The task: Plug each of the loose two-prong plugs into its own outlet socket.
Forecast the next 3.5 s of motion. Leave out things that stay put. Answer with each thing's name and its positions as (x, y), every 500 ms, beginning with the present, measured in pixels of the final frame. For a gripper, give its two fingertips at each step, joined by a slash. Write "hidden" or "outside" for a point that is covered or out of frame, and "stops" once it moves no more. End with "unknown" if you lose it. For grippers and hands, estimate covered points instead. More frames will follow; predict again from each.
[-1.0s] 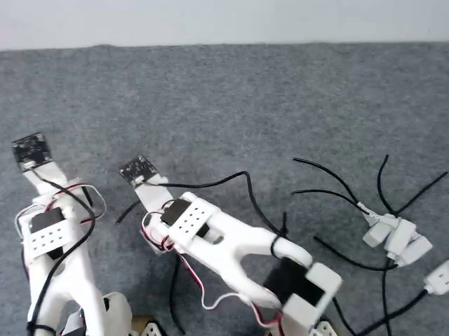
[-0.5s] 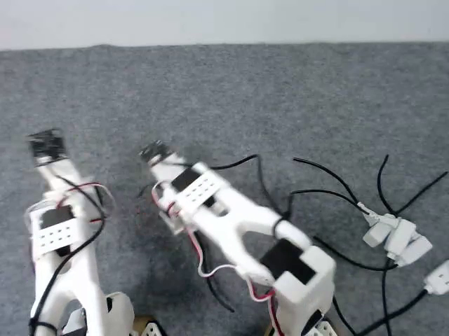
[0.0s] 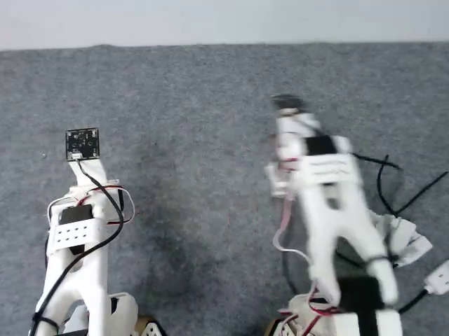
white plug and socket pair with black cords: (291, 183) (369, 197) (367, 195) (362, 188) (362, 184) stops
white plug and socket pair with black cords: (396, 233) hidden (392, 252) (395, 253) stops
left gripper: (101, 195)/(118, 188) (97, 196)/(114, 188) (92, 200)/(107, 191) (98, 212)/(111, 205) (103, 224)/(115, 219) (106, 232)/(117, 229) stops
right gripper: (284, 183)/(300, 180) (365, 196)/(381, 201) (369, 201)/(387, 207) (358, 214)/(375, 218) (343, 233)/(356, 235) (341, 241)/(352, 243) stops

